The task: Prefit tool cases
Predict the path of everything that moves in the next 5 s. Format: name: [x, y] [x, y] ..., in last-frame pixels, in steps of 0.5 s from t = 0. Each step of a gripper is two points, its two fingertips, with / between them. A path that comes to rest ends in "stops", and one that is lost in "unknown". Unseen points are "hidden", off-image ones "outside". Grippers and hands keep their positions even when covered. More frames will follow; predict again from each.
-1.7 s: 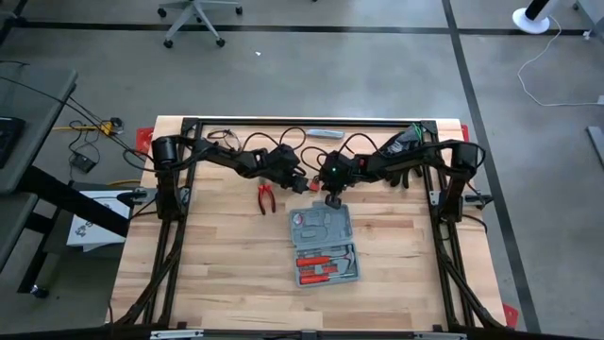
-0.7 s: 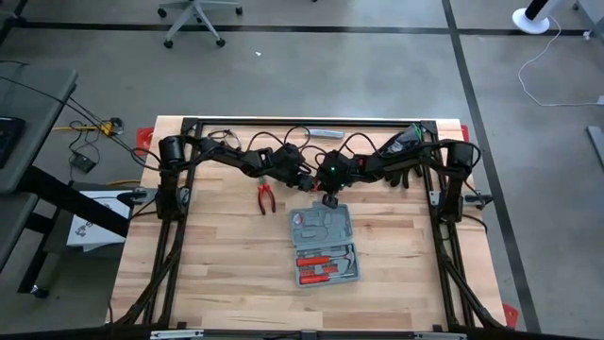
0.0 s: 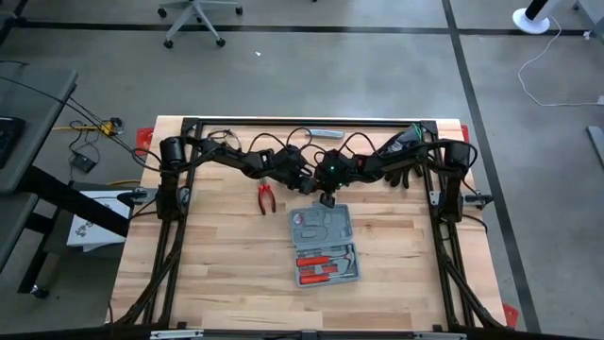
hex key set in red holder: [315, 184] [314, 183] [313, 182] [315, 184] [320, 209] [321, 216] [320, 215] [319, 213] [318, 208] stops
robot's left gripper: [307, 192]/[312, 194] [308, 187]/[309, 187] [309, 187]/[309, 187] [310, 184]/[310, 184] [317, 212]/[317, 213] [316, 220]/[317, 220] [315, 218]/[316, 219] [315, 216]/[316, 217] stops
robot's right gripper: [314, 187]/[314, 187] [314, 187]/[314, 187] [319, 185]/[319, 185] [328, 180]/[328, 180] [338, 190]/[338, 190] [327, 199]/[327, 199] [322, 211]/[322, 211] [320, 213]/[320, 213] [319, 207]/[319, 207] stops

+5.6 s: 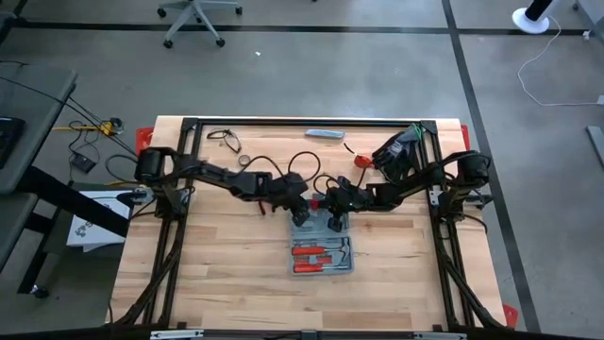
robot's left gripper: [309, 204]/[309, 206] [312, 200]/[313, 202] [310, 205]/[311, 206] [313, 208]/[314, 210] [307, 203]/[308, 205] [296, 206]/[297, 207] [301, 207]/[302, 208] [297, 201]/[298, 203] [298, 212]/[299, 214] [298, 221]/[299, 223] [290, 226]/[290, 227]
robot's right gripper: [320, 206]/[320, 206] [320, 207]/[320, 207] [320, 206]/[320, 206] [319, 203]/[319, 203] [324, 203]/[324, 203] [327, 208]/[327, 208] [320, 208]/[320, 208] [313, 208]/[313, 208] [295, 214]/[295, 214] [294, 209]/[294, 209] [294, 220]/[294, 220]

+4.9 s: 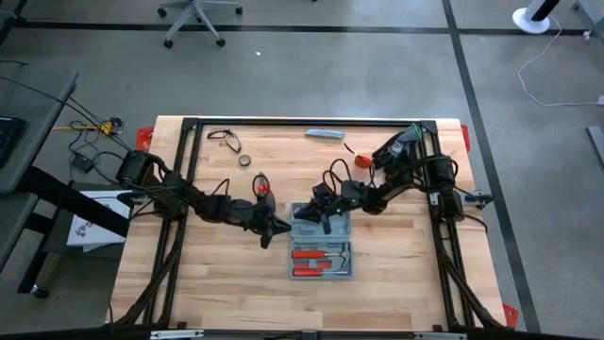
robot's left gripper: [292, 228]/[292, 229] [290, 225]/[291, 226] [290, 225]/[290, 227] [290, 224]/[291, 225] [290, 223]/[291, 224] [290, 223]/[291, 224] [290, 223]/[291, 224] [291, 219]/[291, 221] [302, 206]/[302, 206] [305, 206]/[305, 206] [307, 207]/[307, 207]
robot's right gripper: [294, 217]/[294, 217] [291, 226]/[291, 226] [290, 226]/[290, 226] [291, 230]/[291, 230] [290, 226]/[290, 226] [289, 222]/[289, 222] [286, 225]/[286, 225] [288, 222]/[288, 222] [318, 208]/[318, 208] [323, 207]/[323, 207] [323, 206]/[323, 206]

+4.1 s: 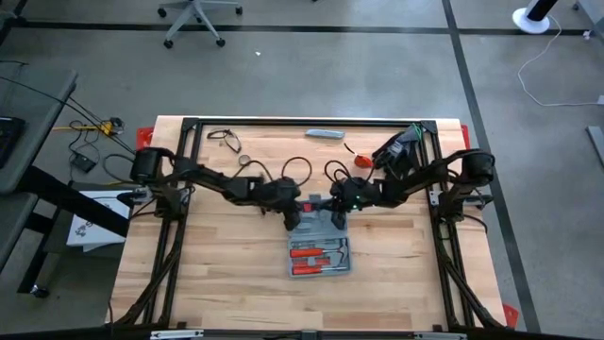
robot's left gripper: [303, 207]/[303, 207] [305, 207]/[305, 207] [307, 207]/[307, 207] [308, 207]/[308, 207] [309, 209]/[309, 209] [310, 209]/[310, 209] [312, 211]/[312, 211] [303, 214]/[303, 214] [277, 208]/[277, 208] stops
robot's right gripper: [320, 207]/[320, 207] [323, 207]/[323, 207] [323, 206]/[323, 206] [321, 206]/[321, 206] [322, 198]/[322, 198] [301, 203]/[301, 203] [299, 211]/[299, 211] [300, 220]/[300, 220] [290, 224]/[290, 224] stops

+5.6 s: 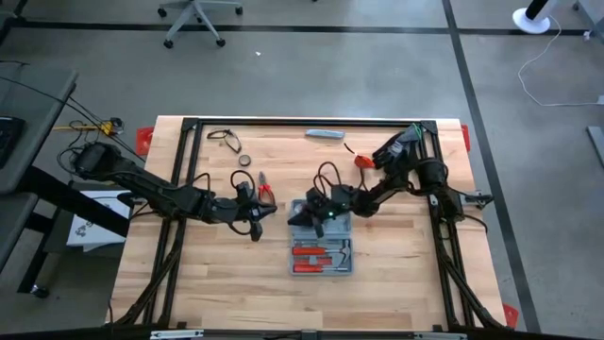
robot's left gripper: [277, 208]/[277, 208] [277, 207]/[277, 207] [277, 200]/[277, 200] [308, 202]/[308, 202] [314, 206]/[314, 206] [316, 205]/[316, 205] [317, 194]/[317, 194] [317, 192]/[318, 198] [302, 184]/[305, 192] [264, 184]/[272, 186] [253, 198]/[262, 199]
robot's right gripper: [288, 223]/[288, 223] [287, 219]/[287, 219] [290, 220]/[290, 220] [323, 204]/[323, 204] [332, 204]/[332, 204] [333, 197]/[333, 197] [334, 197]/[334, 197] [335, 197]/[335, 197] [341, 198]/[341, 198] [352, 192]/[352, 192] [353, 191]/[353, 191]

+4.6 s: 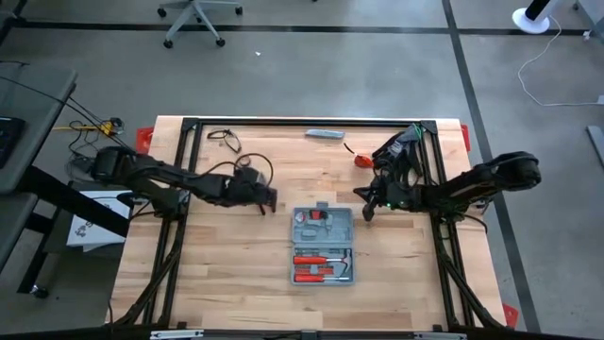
red-handled pliers: [265, 195] [267, 193] [268, 191] [293, 200] [313, 220] [321, 231] [320, 233] [319, 233] stops
robot's left gripper: [263, 189]/[271, 190] [252, 198]/[261, 199] [254, 192]/[256, 193] [285, 198]/[286, 199] [311, 213]/[311, 215] [314, 225]/[314, 227] [315, 223]/[315, 229] [313, 221]/[312, 228] [296, 193]/[297, 201] [281, 188]/[284, 195] [274, 180]/[277, 187]
robot's right gripper: [353, 191]/[353, 191] [353, 191]/[353, 191] [352, 191]/[352, 191] [350, 187]/[350, 187] [350, 186]/[350, 186] [350, 186]/[350, 186] [350, 186]/[350, 186] [345, 198]/[345, 198] [333, 221]/[333, 221] [316, 238]/[316, 238] [328, 214]/[328, 214]

